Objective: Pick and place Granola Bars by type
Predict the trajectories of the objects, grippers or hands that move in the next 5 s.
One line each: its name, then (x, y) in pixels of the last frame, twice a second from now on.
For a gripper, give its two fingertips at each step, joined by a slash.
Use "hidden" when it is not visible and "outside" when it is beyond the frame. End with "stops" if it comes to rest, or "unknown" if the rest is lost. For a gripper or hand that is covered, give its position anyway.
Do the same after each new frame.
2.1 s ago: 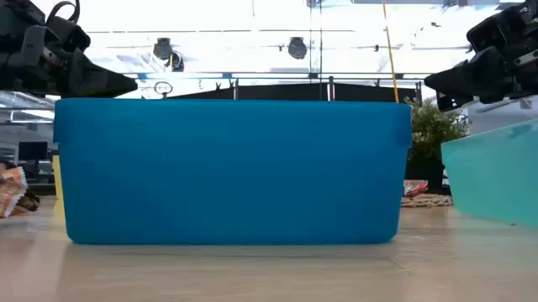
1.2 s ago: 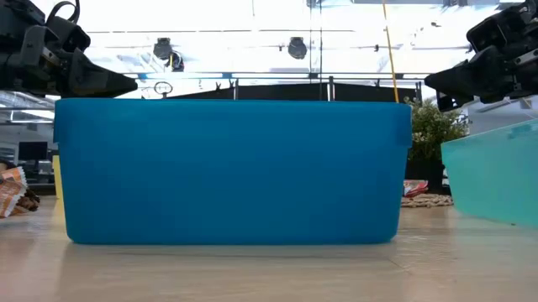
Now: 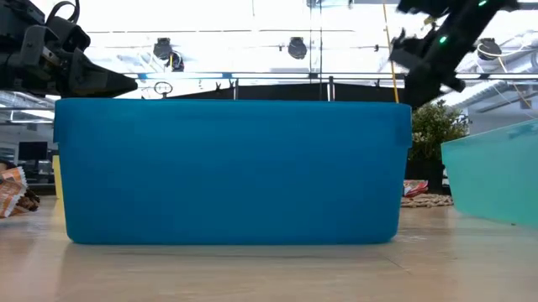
red and blue granola bar: (409, 188) (409, 188) (409, 188) (409, 188) (412, 189) (407, 188) (396, 187) (395, 187) (393, 188) (393, 188) hidden
robot's right gripper: (402, 107)/(402, 107) (406, 135)/(406, 135) (403, 145)/(403, 145) (402, 157)/(402, 157) (407, 168)/(407, 168) (404, 170)/(410, 170) (394, 168)/(403, 168) (392, 167)/(401, 168) (389, 174)/(397, 176) (392, 175)/(393, 175) (385, 154)/(385, 154)

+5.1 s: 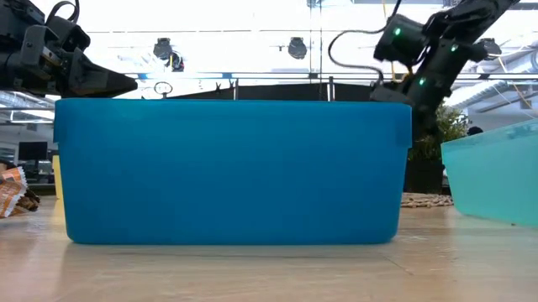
red and blue granola bar: hidden (394, 102) (410, 74) (436, 40) (471, 7) (496, 9) (518, 33) (531, 57) hidden hidden hidden
robot's right gripper: (384, 145)/(384, 146) (384, 95)/(384, 95) (408, 73)/(408, 73) (426, 44)/(426, 44) outside (499, 6)/(499, 6) outside outside outside outside outside

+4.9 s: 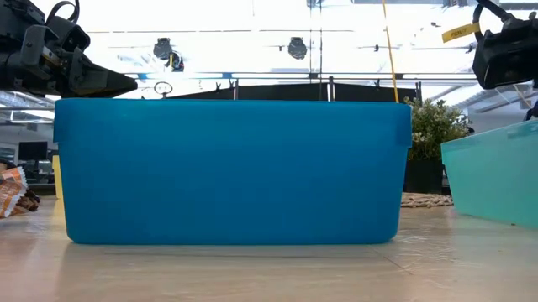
robot's right gripper: outside outside outside/(528, 88) (427, 67)/(422, 70) (390, 92)/(390, 93) (377, 95)/(379, 97) (377, 101)/(378, 103) (385, 83)/(383, 88) (396, 84)/(395, 88) stops

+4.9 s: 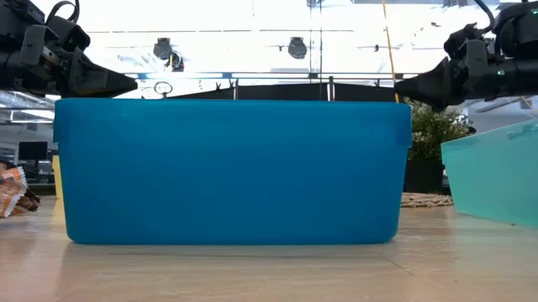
robot's right gripper: (399, 87)/(398, 89) (373, 83)/(373, 84) (367, 120)/(371, 122) (374, 154)/(380, 155) (370, 166)/(377, 167) (359, 166)/(366, 167) (365, 169)/(372, 170) (369, 169)/(370, 169) (368, 165)/(368, 165) (362, 142)/(363, 142) (360, 156)/(369, 156)

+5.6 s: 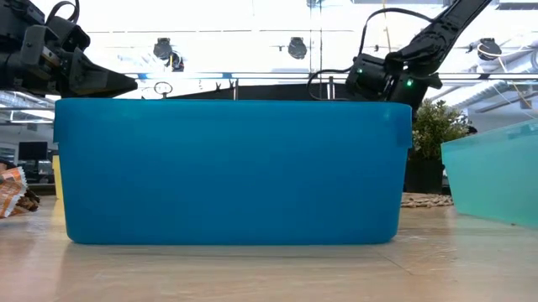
red and blue granola bar: hidden hidden hidden hidden (380, 101) (438, 66) (507, 44) (534, 86) hidden hidden hidden
robot's right gripper: (363, 168)/(370, 167) (368, 173)/(369, 173) (364, 167)/(364, 167) (359, 131)/(359, 131) (380, 90)/(380, 90) (438, 60)/(438, 60) outside outside outside outside outside

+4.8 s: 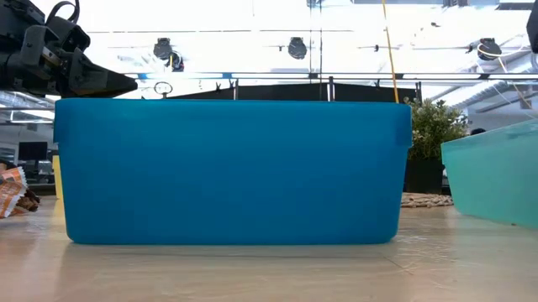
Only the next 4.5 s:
robot's right gripper: outside outside outside outside outside outside outside outside (518, 115)/(511, 127) (420, 85)/(412, 92)

